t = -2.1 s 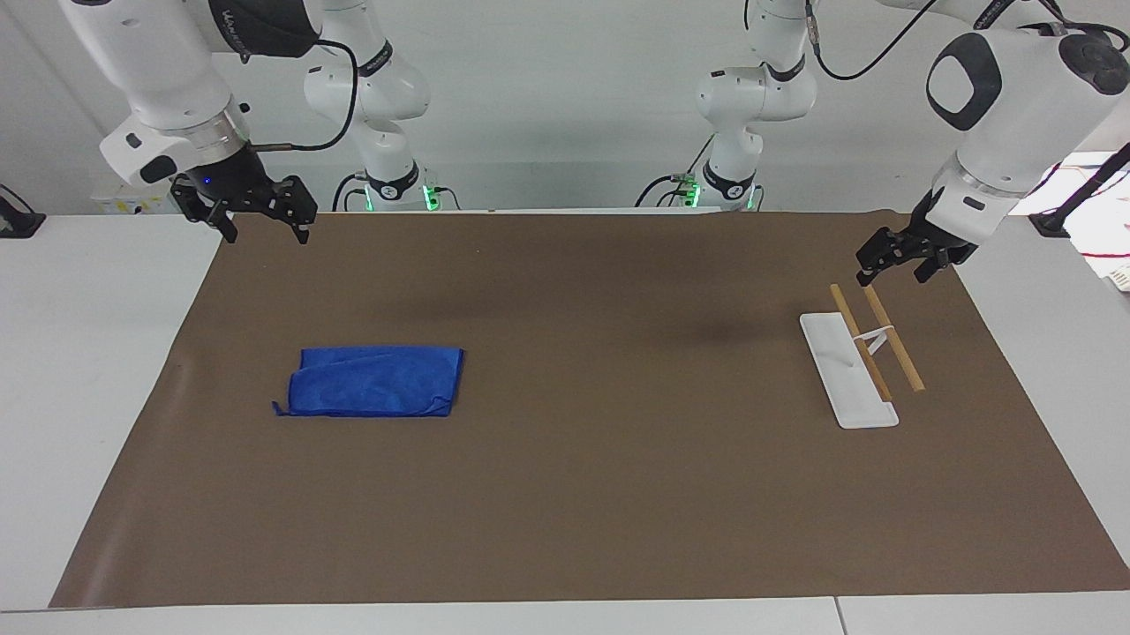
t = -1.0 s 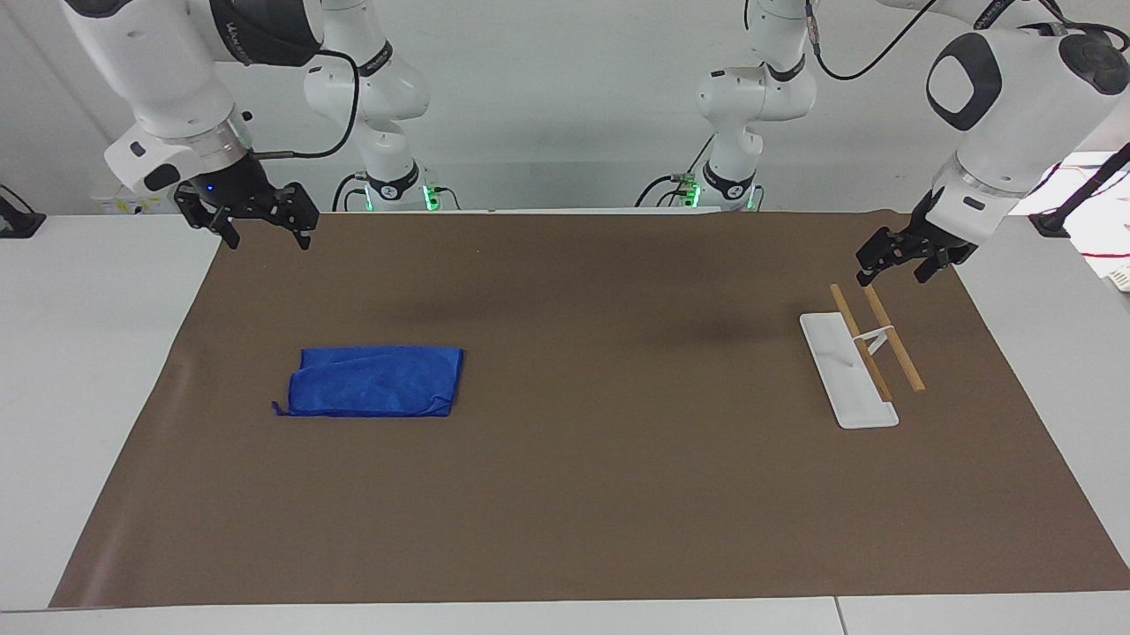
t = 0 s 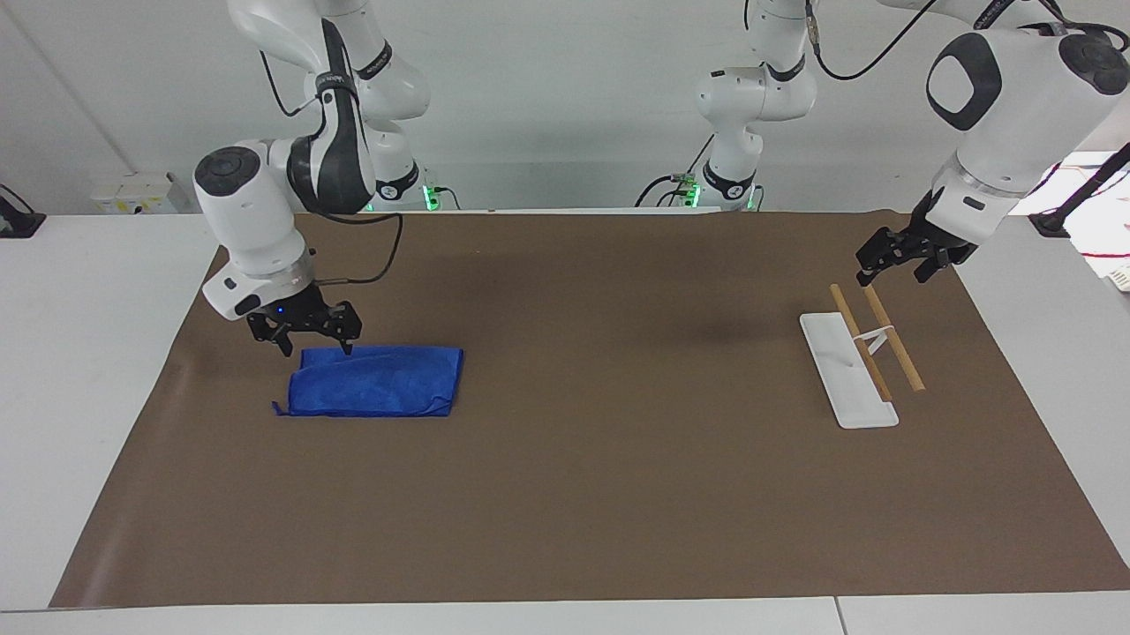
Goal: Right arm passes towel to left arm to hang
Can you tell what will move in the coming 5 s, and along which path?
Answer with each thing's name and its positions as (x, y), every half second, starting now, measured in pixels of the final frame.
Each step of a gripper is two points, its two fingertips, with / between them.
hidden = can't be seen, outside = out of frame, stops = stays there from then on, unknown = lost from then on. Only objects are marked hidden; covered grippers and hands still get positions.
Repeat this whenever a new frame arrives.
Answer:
blue towel: (373, 381) (373, 381) (373, 382) (374, 383) (391, 395) (457, 383) (543, 355) (627, 334) (653, 325) (652, 328) (668, 325)
robot's left gripper: (865, 281)/(919, 277) (865, 281)/(919, 277) (865, 281)/(919, 277) (865, 281)/(919, 277) (865, 281)/(919, 277) (862, 282)/(915, 279) (841, 286)/(892, 281) (754, 325)/(779, 301) (721, 350)/(716, 314) (688, 364)/(678, 332) (685, 356)/(685, 355)
robot's right gripper: (291, 353)/(347, 352) (319, 378)/(369, 376) (325, 384)/(371, 381) (346, 386)/(353, 385) (362, 380)/(366, 380) (443, 363)/(446, 363) (547, 338)/(550, 338) (624, 317)/(626, 318) (651, 307)/(653, 308) (650, 310)/(652, 311) (666, 310)/(668, 310)

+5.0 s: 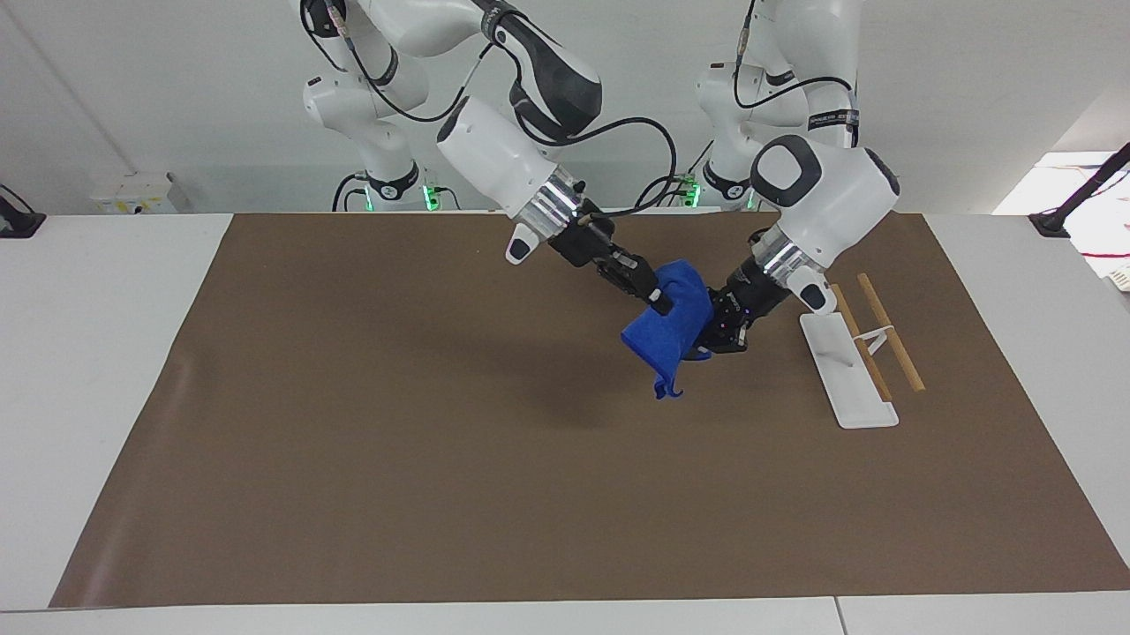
blue towel: (669, 325) (682, 332) (704, 360) (799, 369) (853, 351) (885, 347) (894, 344) (884, 350) (870, 362) stops
robot's left gripper: (687, 356)/(686, 355) (723, 360)/(722, 359) (763, 365)/(763, 365) (843, 371)/(843, 370) (902, 342)/(902, 342) (960, 325)/(960, 325) (977, 322)/(976, 321) (968, 320)/(966, 319) (998, 319)/(963, 293) (940, 349)/(929, 315) (890, 332)/(915, 306)
robot's right gripper: (665, 310)/(667, 310) (662, 313)/(664, 313) (643, 321)/(656, 324) (504, 376)/(547, 379) (336, 345)/(395, 345) (221, 239)/(289, 240) (239, 246)/(304, 250) (238, 239)/(303, 244) stops

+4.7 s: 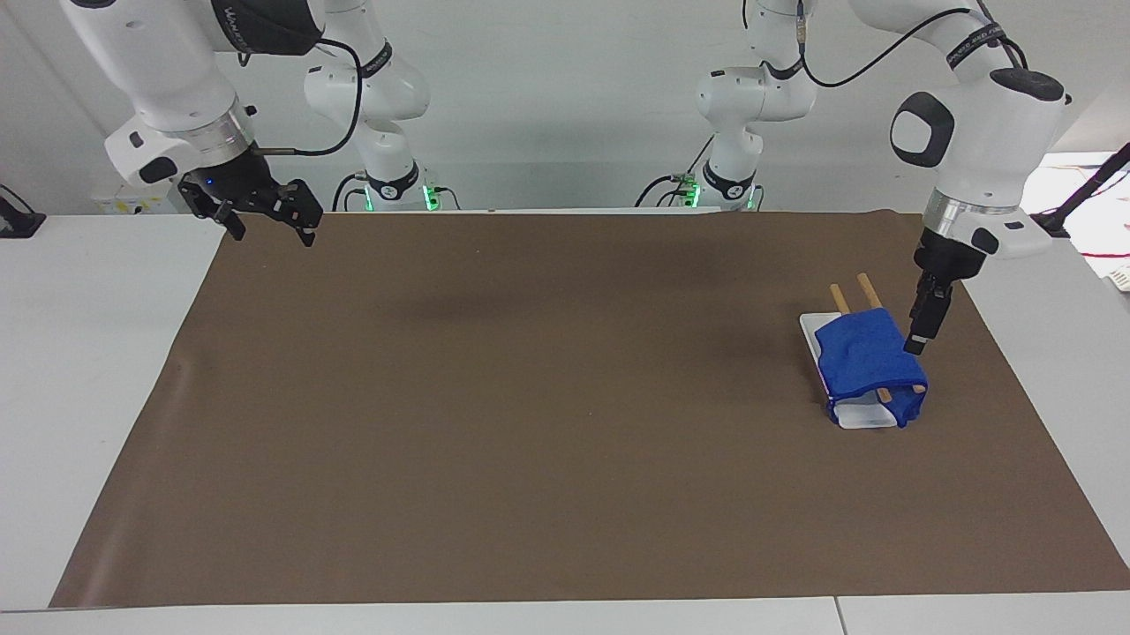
robot's left gripper: (914, 349)/(919, 318) (886, 321)/(918, 298) (862, 289)/(913, 279) (865, 274)/(917, 269) (881, 268)/(935, 265) stops

